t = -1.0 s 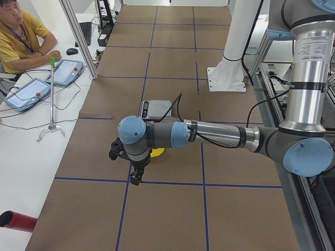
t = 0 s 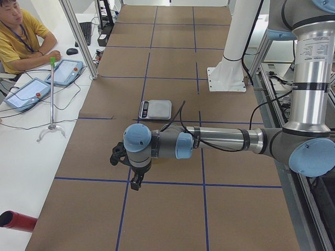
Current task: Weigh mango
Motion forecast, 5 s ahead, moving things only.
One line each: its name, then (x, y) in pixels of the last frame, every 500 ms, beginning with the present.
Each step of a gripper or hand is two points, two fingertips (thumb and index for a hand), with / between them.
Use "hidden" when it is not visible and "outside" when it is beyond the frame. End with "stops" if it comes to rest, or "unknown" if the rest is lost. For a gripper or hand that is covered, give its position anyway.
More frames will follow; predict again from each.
yellow mango: hidden hidden (154, 151) (154, 151) (152, 134) (150, 118) (150, 106) (154, 105) (158, 105) stops
black robot gripper: (135, 190)/(138, 183) (143, 171)/(144, 165) (151, 154)/(151, 148) (155, 154)/(154, 147) (154, 138)/(152, 132) (153, 122)/(150, 116) (153, 110)/(150, 105) (157, 110)/(154, 104) (162, 109)/(157, 104) (152, 119)/(150, 114) (140, 131)/(140, 125)

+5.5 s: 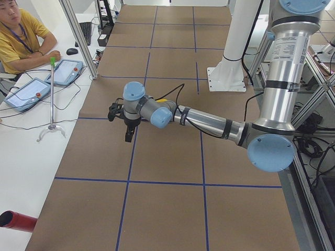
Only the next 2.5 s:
black robot gripper: (128, 142)/(131, 136) (123, 189)/(126, 181) (126, 194)/(129, 187) (131, 196)/(134, 188) (134, 196)/(137, 189) (133, 194)/(136, 187)
human hand on the left: (32, 53)/(28, 58) (32, 53)/(28, 58) (32, 53)/(28, 58) (32, 53)/(28, 58) (30, 50)/(25, 54) (17, 30)/(9, 33)

